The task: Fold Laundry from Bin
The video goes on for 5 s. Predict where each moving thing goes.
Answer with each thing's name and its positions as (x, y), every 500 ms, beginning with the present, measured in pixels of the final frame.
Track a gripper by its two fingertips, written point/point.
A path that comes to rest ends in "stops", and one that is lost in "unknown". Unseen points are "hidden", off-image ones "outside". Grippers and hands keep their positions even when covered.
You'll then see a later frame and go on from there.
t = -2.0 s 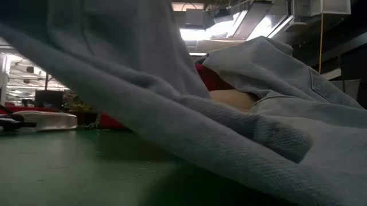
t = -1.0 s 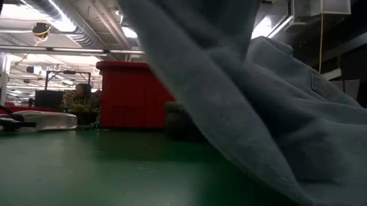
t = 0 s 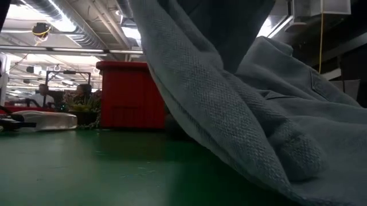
light blue jeans: (258, 106) (255, 105) (251, 104) (252, 103) (256, 103) (262, 105) (280, 106) (297, 108) (302, 116) (304, 124) (304, 126)
left gripper: outside outside outside outside outside outside outside (206, 42)/(200, 40) (252, 58)/(200, 63) (296, 85)/(209, 94) (286, 118)/(240, 119)

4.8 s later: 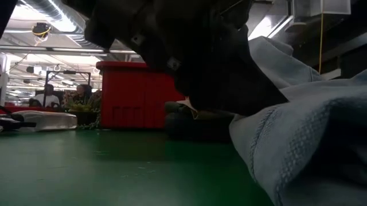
light blue jeans: (304, 126) (304, 126) (296, 126) (287, 126) (277, 126) (270, 123) (264, 120) (264, 123) (252, 132) (252, 130) (252, 127)
left gripper: (288, 117)/(232, 117) (282, 120)/(251, 121) (257, 127)/(235, 126) (228, 136)/(210, 131) (198, 144)/(186, 136) (202, 133)/(191, 126) (215, 117)/(204, 112) (221, 112)/(209, 109) (201, 97)/(192, 94) (209, 103)/(198, 100) (209, 109)/(198, 106)

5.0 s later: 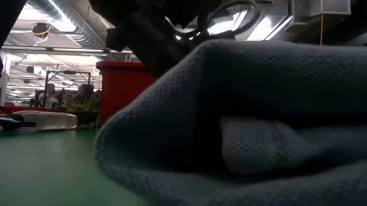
light blue jeans: (252, 127) (252, 132) (252, 132) (254, 132) (255, 130) (255, 130) (255, 130) (255, 130) (262, 139) stops
left gripper: (209, 109)/(198, 106) (204, 100)/(192, 97) (261, 50)/(181, 77) (224, 86)/(181, 94) (189, 119)/(182, 109) (120, 160)/(152, 137) (192, 106)/(175, 103) (247, 66)/(183, 92) (220, 149)/(207, 137) (232, 43)/(184, 94) (195, 23)/(185, 25)

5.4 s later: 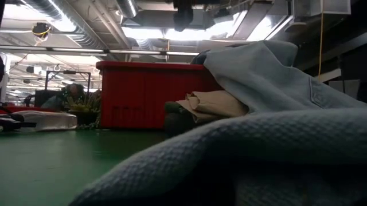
light blue jeans: (261, 140) (261, 140) (261, 140) (258, 136) (255, 133) (252, 129) (249, 124) (245, 119) (235, 117) (214, 120) (216, 125)
left gripper: (183, 29)/(178, 30) (186, 42)/(179, 42) (189, 55)/(181, 55) (190, 42)/(183, 42) (190, 29)/(185, 30) (191, 15)/(188, 17) outside outside outside (110, 26)/(115, 24) (108, 27)/(118, 21)
right gripper: outside outside (291, 41)/(302, 43) outside outside outside outside outside outside outside (294, 53)/(304, 54)

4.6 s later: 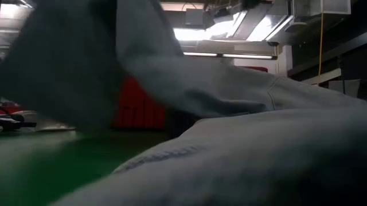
light blue jeans: (209, 120) (218, 126) (218, 127) (218, 127) (219, 127) (244, 123) (246, 125) stops
left gripper: (110, 26)/(115, 24) (107, 27)/(119, 21) (117, 39)/(127, 33) (120, 39)/(129, 33) (123, 39)/(131, 33) (147, 46)/(151, 44) (148, 59)/(152, 57) (148, 56)/(151, 55) (121, 51)/(124, 49) (109, 70)/(112, 67) (107, 105)/(110, 101)
right gripper: outside (294, 53)/(304, 54) (314, 80)/(324, 82) (317, 93)/(325, 96) (321, 94)/(326, 96) (361, 94)/(366, 96) stops

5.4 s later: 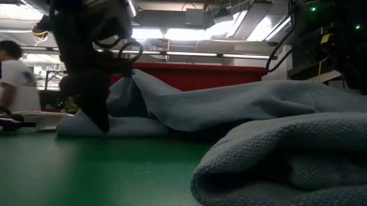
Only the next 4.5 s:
light blue jeans: (247, 128) (247, 128) (244, 124) (242, 121) (240, 119) (237, 117) (236, 117) (242, 121) (247, 122) (255, 125)
left gripper: (105, 132)/(108, 128) (105, 137)/(108, 134) (101, 85)/(105, 83) outside outside outside outside outside outside (186, 50)/(190, 46)
right gripper: (361, 94)/(366, 96) (361, 94)/(366, 96) (356, 92)/(365, 95) (347, 86)/(358, 88) (339, 80)/(350, 80) (330, 75)/(341, 73) (317, 74)/(327, 72) (289, 68)/(296, 66) (279, 64)/(284, 63) (275, 62)/(280, 61)

